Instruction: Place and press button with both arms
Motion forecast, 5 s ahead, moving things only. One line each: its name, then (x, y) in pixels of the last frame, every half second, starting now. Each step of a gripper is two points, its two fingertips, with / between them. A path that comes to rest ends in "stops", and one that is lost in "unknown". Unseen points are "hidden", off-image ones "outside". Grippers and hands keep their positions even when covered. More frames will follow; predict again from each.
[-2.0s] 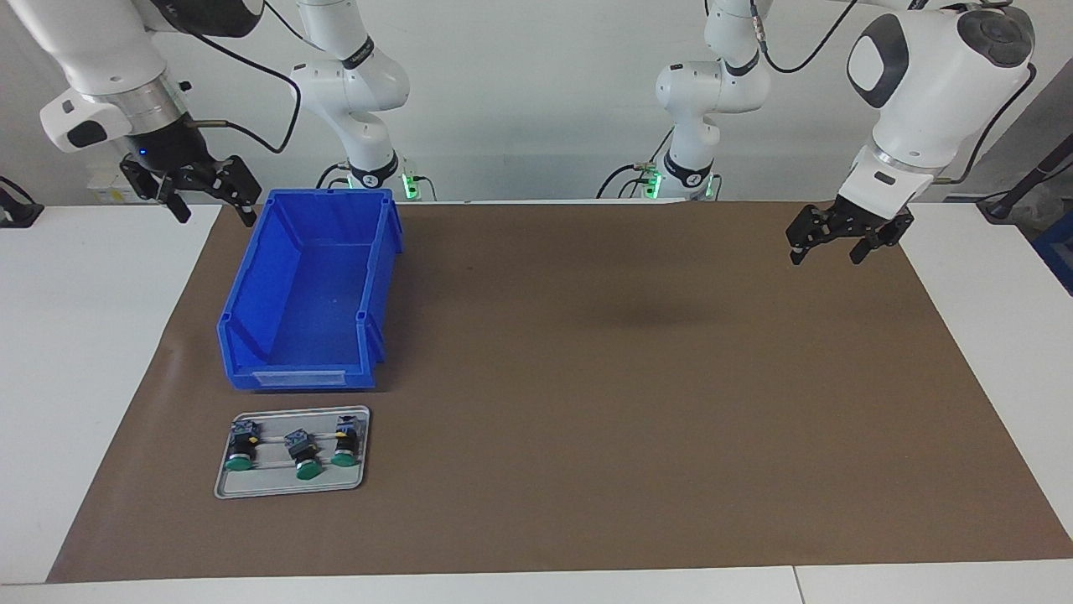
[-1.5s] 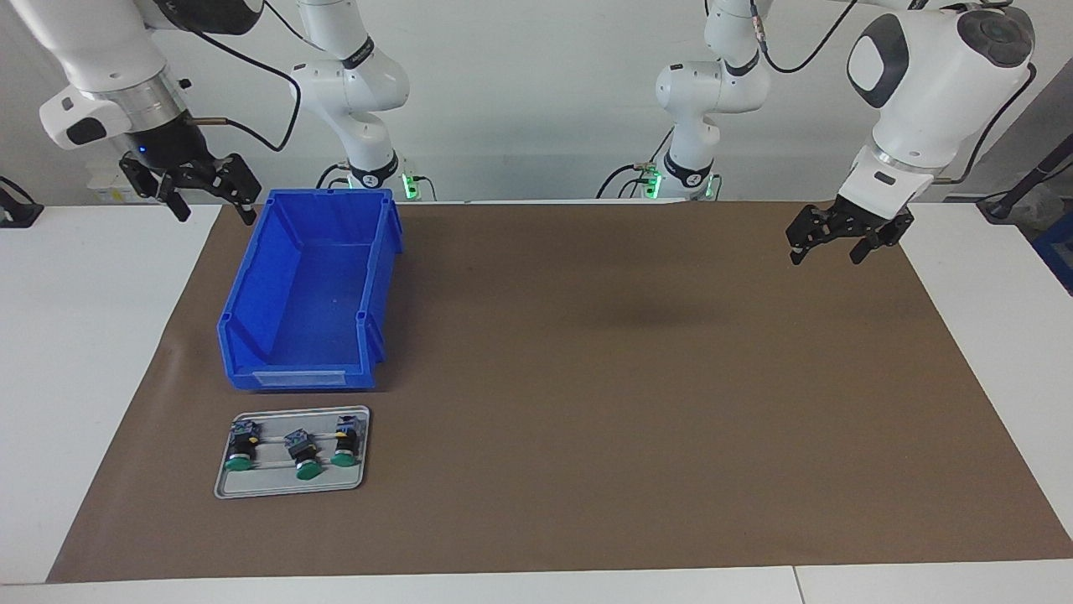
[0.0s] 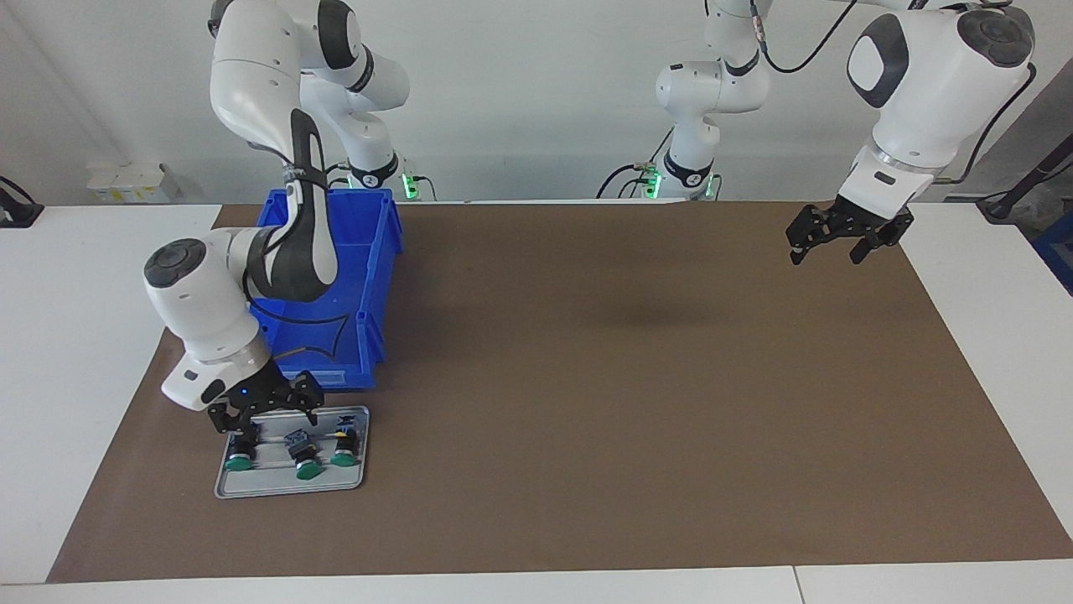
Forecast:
green push button: (303, 455) (303, 455) (298, 460) (288, 456) (325, 416) (440, 370) (546, 344) (599, 339) (614, 333) (620, 328) (623, 332)
robot's right gripper: (255, 437)/(311, 421) (274, 459)/(324, 437) (288, 458)/(310, 449) (281, 448)/(306, 448) (319, 398)/(335, 412) (459, 354)/(465, 373) (558, 341)/(559, 358) (619, 331)/(620, 346) (605, 336)/(607, 350) (622, 325)/(626, 339) (636, 312)/(648, 338)

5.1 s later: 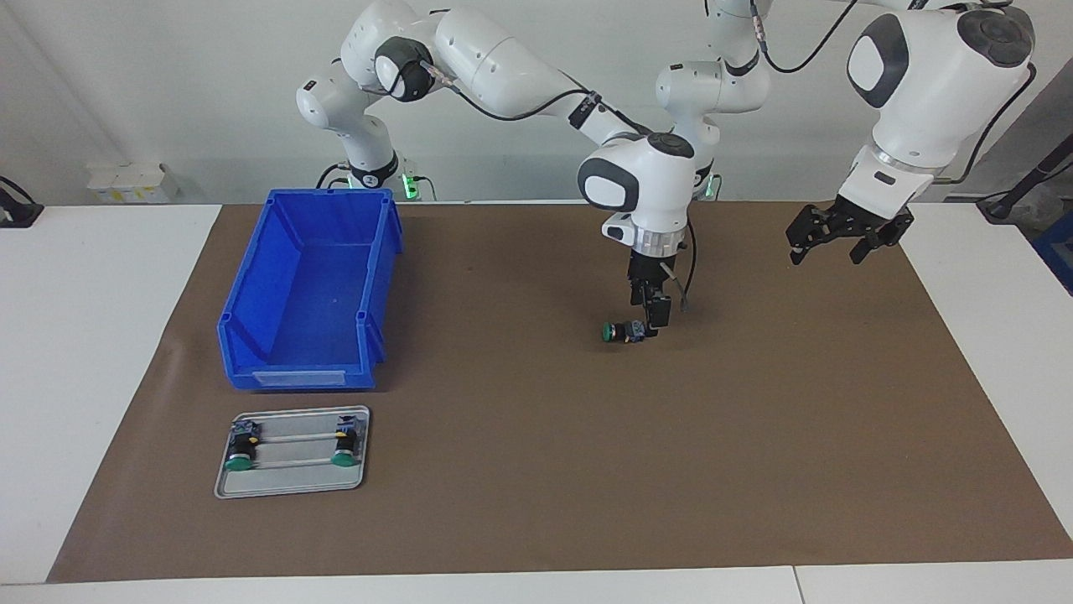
robot's left gripper: (800, 259)/(855, 258) (791, 254)/(847, 254) (755, 257)/(810, 273) (691, 247)/(733, 279) (648, 253)/(672, 291) (619, 266)/(631, 302) (620, 283)/(631, 317) (610, 304)/(622, 338) (607, 314)/(619, 347) stops
robot's right gripper: (636, 308)/(650, 336) (544, 294)/(573, 323) (340, 276)/(386, 301) (211, 218)/(272, 231) (223, 222)/(286, 227) (235, 225)/(297, 230) (216, 208)/(279, 209) (216, 212)/(280, 213) (216, 214)/(279, 215) (217, 214)/(281, 215) (225, 214)/(288, 215)

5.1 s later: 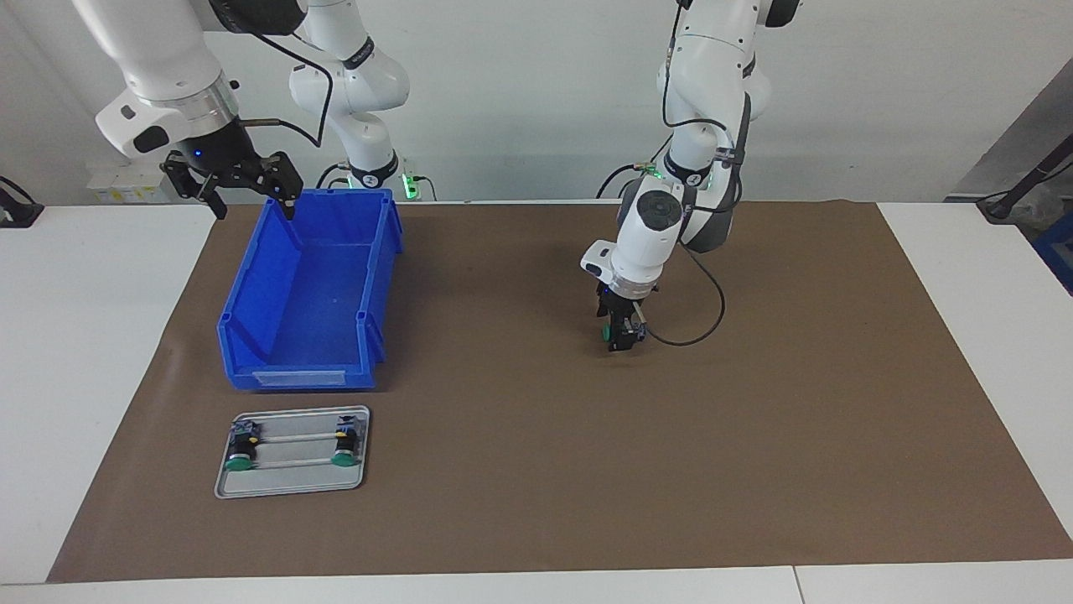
green push button: (624, 332) (624, 332) (624, 331) (631, 337) (640, 345) stops
robot's left gripper: (601, 317)/(612, 349) (602, 324)/(610, 345) (604, 328)/(609, 343) (614, 336)/(620, 351) (618, 342)/(625, 358) (628, 337)/(636, 354) stops

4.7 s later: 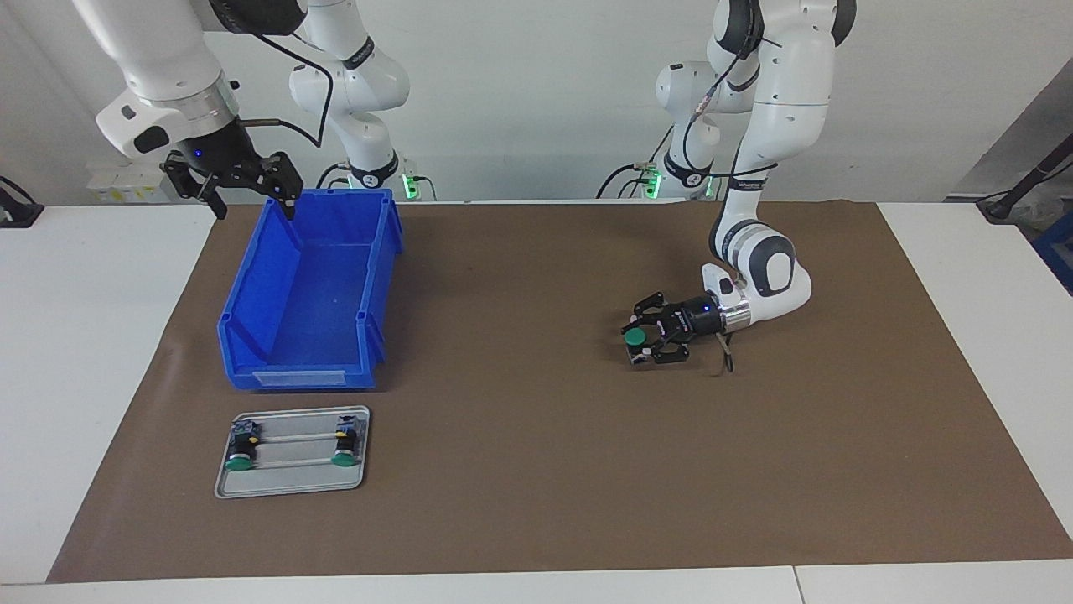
robot's left gripper: (623, 334)/(630, 351) (623, 334)/(630, 351) (629, 334)/(639, 357) (629, 328)/(644, 361) (625, 326)/(639, 358) (618, 322)/(632, 356) (619, 318)/(634, 357) (629, 313)/(643, 352) (666, 301)/(678, 341) (728, 293)/(744, 339) (746, 267)/(782, 303)

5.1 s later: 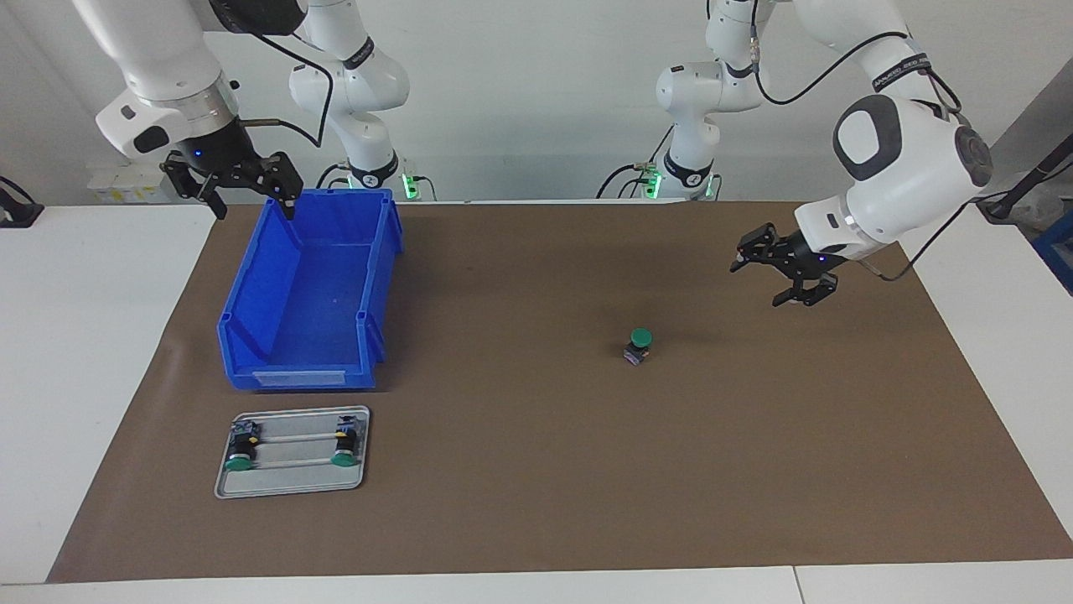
robot's left gripper: (735, 270)/(775, 300) (666, 283)/(710, 286) (650, 315)/(654, 315) (654, 338)/(654, 338) (651, 349)/(652, 349) (649, 348)/(649, 348) (650, 348)/(651, 348) (651, 339)/(652, 339) (648, 335)/(648, 335) stops

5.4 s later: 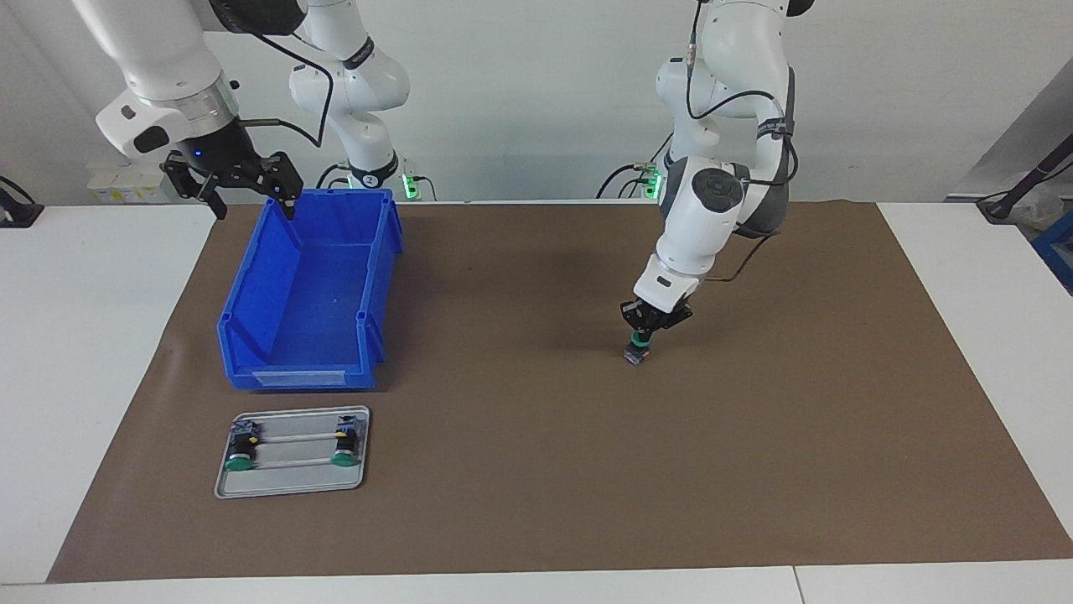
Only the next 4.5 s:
robot's left gripper: (643, 338)/(643, 338) (653, 321)/(675, 319) (759, 304)/(792, 305) (776, 272)/(832, 274) (777, 271)/(833, 273) (800, 268)/(856, 267) (795, 260)/(850, 259) (798, 250)/(853, 250) stops
robot's right gripper: (225, 214)/(288, 215) (225, 214)/(288, 215) (225, 214)/(288, 215) (225, 214)/(288, 215) (225, 214)/(288, 215) (226, 214)/(289, 215) (302, 225)/(365, 223) (484, 263)/(537, 267) (602, 311)/(651, 309) (619, 343)/(667, 338)

